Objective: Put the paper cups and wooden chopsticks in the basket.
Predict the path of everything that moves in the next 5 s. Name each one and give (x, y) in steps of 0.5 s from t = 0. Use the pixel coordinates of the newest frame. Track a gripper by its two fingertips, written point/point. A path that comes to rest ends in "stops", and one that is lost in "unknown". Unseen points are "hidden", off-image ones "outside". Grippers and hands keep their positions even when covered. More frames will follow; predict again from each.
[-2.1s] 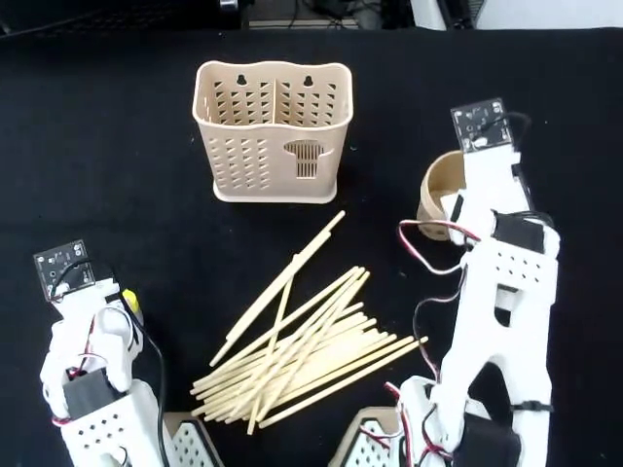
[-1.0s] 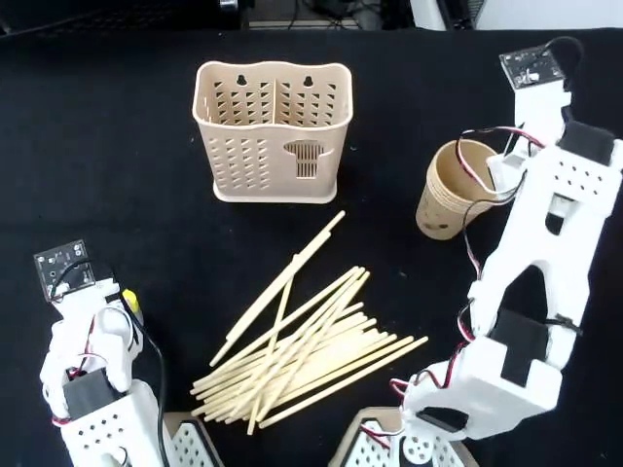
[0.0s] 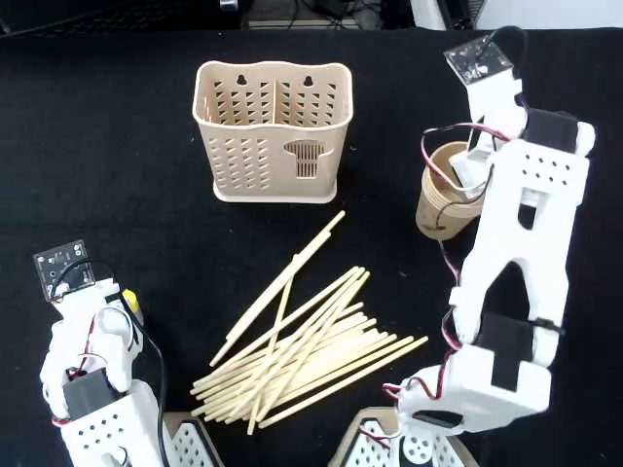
stack of paper cups: (452, 191) (453, 191) (453, 191) (462, 193) (439, 194) (428, 196) (425, 200) (421, 203) (392, 188) (356, 169) (338, 150)
beige plastic basket: (274, 132) (274, 132) (274, 132) (274, 132) (274, 132) (274, 134) (275, 137) (276, 140) (277, 147) (278, 155) (280, 154)
left gripper: (113, 296)/(128, 290) (113, 296)/(128, 290) (113, 296)/(128, 290) (103, 276)/(122, 272) (65, 206)/(106, 196) (81, 167)/(127, 157) (133, 149)/(173, 143) (184, 130)/(218, 128) (199, 135)/(223, 135) (205, 147)/(217, 146) (207, 147)/(217, 147)
right gripper: (471, 173)/(509, 161) (477, 167)/(516, 156) (477, 179)/(501, 168) (494, 177)/(506, 172) (474, 183)/(487, 178) (462, 187)/(476, 182) (458, 190)/(472, 185) (453, 193)/(467, 188) (420, 168)/(436, 163) (380, 137)/(397, 130) (364, 120)/(382, 114)

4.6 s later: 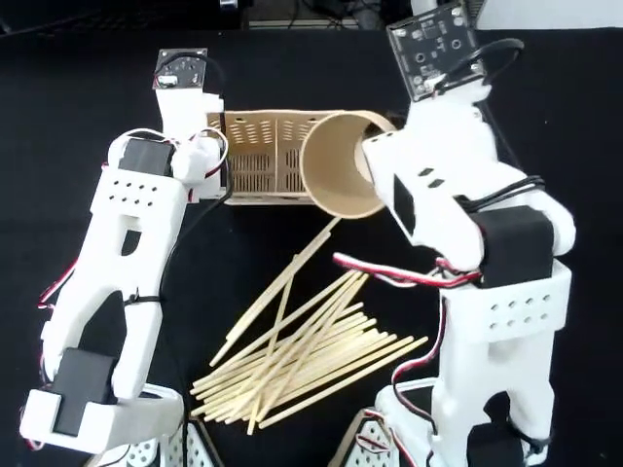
stack of paper cups: (349, 165) (335, 147) (322, 136) (319, 142) (317, 135) (316, 120) (315, 110) (314, 107) stops
beige plastic basket: (278, 157) (280, 154) (280, 153) (281, 153) (281, 149) (280, 142) (279, 137) stops
left gripper: (206, 149)/(216, 149) (208, 147)/(217, 147) (208, 146)/(218, 146) (208, 146)/(218, 146) (199, 137)/(217, 137) (184, 122)/(215, 121) (169, 115)/(205, 113) (154, 119)/(183, 116) (150, 135)/(173, 132) (189, 196)/(212, 202) (228, 258)/(251, 271)
right gripper: (372, 130)/(389, 124) (362, 118)/(380, 111) (348, 115)/(366, 108) (342, 129)/(359, 123) (361, 131)/(383, 125) (396, 124)/(428, 119) (417, 116)/(452, 112) (417, 106)/(444, 105) (418, 110)/(440, 112) (428, 172)/(448, 174) (437, 235)/(456, 237)

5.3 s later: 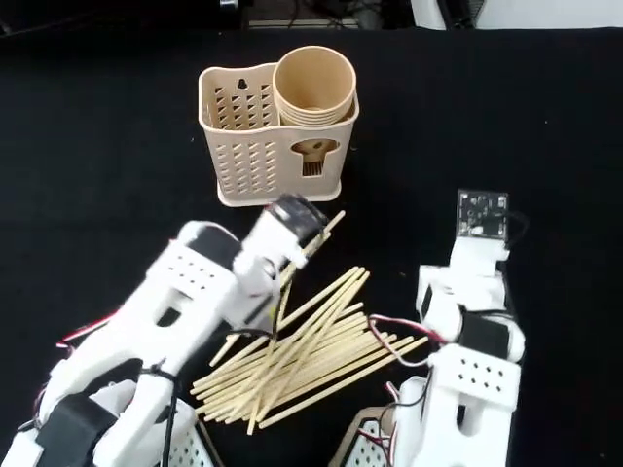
wooden chopstick: (285, 275) (279, 272) (273, 268) (268, 265) (268, 265) (268, 265) (268, 265) (268, 265) (268, 265) (265, 263) (248, 267)
wooden chopstick: (271, 299) (265, 295) (260, 291) (256, 288) (255, 287) (255, 287) (255, 287) (255, 287) (256, 284) (250, 280) (240, 277)
wooden chopstick: (274, 344) (266, 338) (258, 332) (252, 324) (253, 309) (254, 299) (256, 294) (259, 292) (258, 289) (254, 285) (234, 294)
wooden chopstick: (284, 323) (281, 315) (279, 307) (274, 303) (263, 311) (255, 312) (239, 322) (229, 327) (223, 316) (229, 300) (233, 298)
wooden chopstick: (296, 333) (291, 323) (287, 314) (282, 307) (272, 311) (257, 312) (235, 318) (221, 318) (223, 311) (239, 296) (268, 282)
wooden chopstick: (297, 345) (290, 339) (284, 332) (281, 324) (289, 312) (283, 309) (284, 310) (284, 311) (283, 301) (275, 292) (269, 294)
wooden chopstick: (276, 345) (276, 346) (275, 347) (275, 347) (273, 338) (255, 331) (248, 334) (241, 335) stops
wooden chopstick: (313, 346) (313, 343) (312, 340) (311, 337) (310, 337) (314, 340) (322, 349) (326, 354) stops
left gripper: (251, 295)/(274, 313) (255, 300)/(279, 318) (259, 305)/(283, 323) (262, 310)/(285, 329) (257, 314)/(276, 333) (239, 303)/(260, 323) (215, 307)/(235, 331) (199, 308)/(220, 334) (198, 312)/(214, 330) (196, 316)/(206, 327) (177, 317)/(184, 328)

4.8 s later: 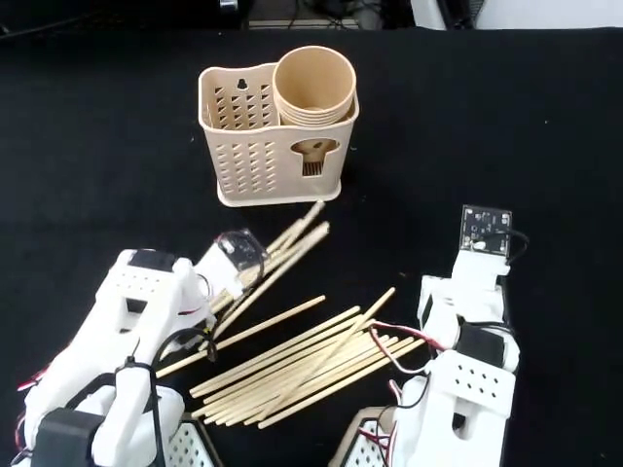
wooden chopstick: (262, 261) (226, 276) (207, 275) (205, 277) (205, 281) (208, 291) (211, 300) (207, 301) (199, 289) (185, 255) (148, 159)
wooden chopstick: (241, 276) (237, 279) (225, 277) (222, 281) (223, 286) (224, 291) (225, 294) (221, 294) (214, 282) (200, 245) (159, 144)
wooden chopstick: (248, 283) (213, 311) (205, 316) stops
wooden chopstick: (243, 287) (218, 315) (213, 320) stops
wooden chopstick: (260, 279) (281, 286) stops
wooden chopstick: (265, 288) (274, 303) stops
left gripper: (193, 317)/(201, 327) (153, 316)/(160, 329) (134, 315)/(141, 327) (153, 303)/(167, 319) (181, 288)/(204, 310) (194, 290)/(215, 309) (198, 300)/(211, 312) (198, 301)/(209, 312) (189, 293)/(198, 303) (171, 263)/(182, 271) (141, 166)/(158, 168)

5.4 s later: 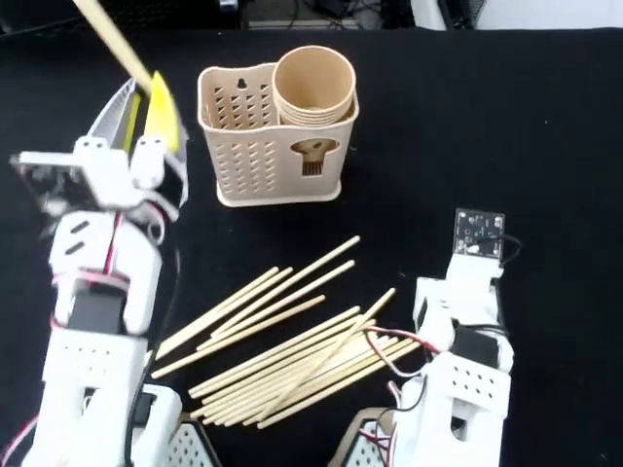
wooden chopstick: (125, 56) (188, 29) (206, 47) (222, 90) (228, 114) stops
wooden chopstick: (128, 58) (191, 29) (209, 45) (226, 87) (233, 111) stops
wooden chopstick: (206, 319) (206, 319) (206, 319) (206, 319) (206, 319) (206, 319) (206, 319) (206, 317) (206, 309) (214, 303) (222, 296)
wooden chopstick: (214, 320) (214, 320) (214, 320) (214, 320) (214, 320) (214, 320) (214, 320) (214, 318) (216, 307) (223, 303) (231, 300)
wooden chopstick: (238, 336) (238, 336) (238, 336) (238, 336) (238, 336) (238, 336) (238, 336) (238, 333) (237, 323) (237, 327) (238, 331)
left gripper: (134, 77)/(157, 71) (176, 19)/(195, 16) (201, 51)/(222, 49) (193, 82)/(227, 77) (184, 183)/(219, 189) (189, 304)/(214, 327) (187, 314)/(210, 336) (178, 318)/(199, 342) (178, 318)/(189, 333) (190, 310)/(200, 324) (202, 302)/(211, 315)

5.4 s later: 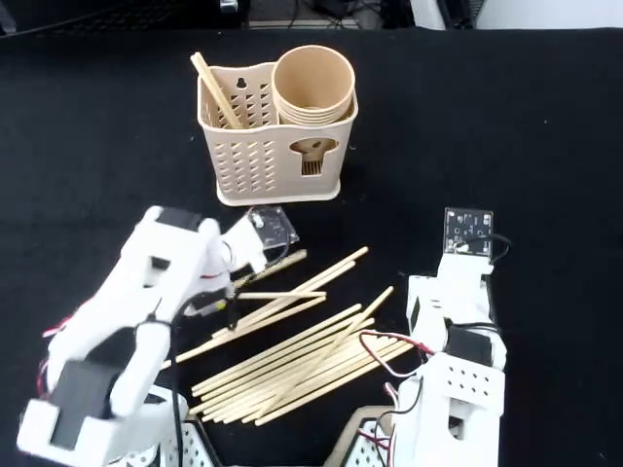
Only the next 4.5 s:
wooden chopstick: (229, 291) (229, 299) (229, 298) (226, 291) (224, 278) (224, 281) (225, 288) stops
wooden chopstick: (237, 297) (238, 302) (239, 298) (238, 289) (235, 283) (236, 289) (238, 296) stops
wooden chopstick: (324, 352) (324, 352) (323, 349) (320, 345) (328, 355) (338, 365) stops
left gripper: (211, 296)/(220, 307) (203, 299)/(218, 320) (203, 300)/(217, 320) (209, 297)/(219, 309) (207, 286)/(216, 297) (201, 286)/(214, 304) (198, 283)/(215, 307) stops

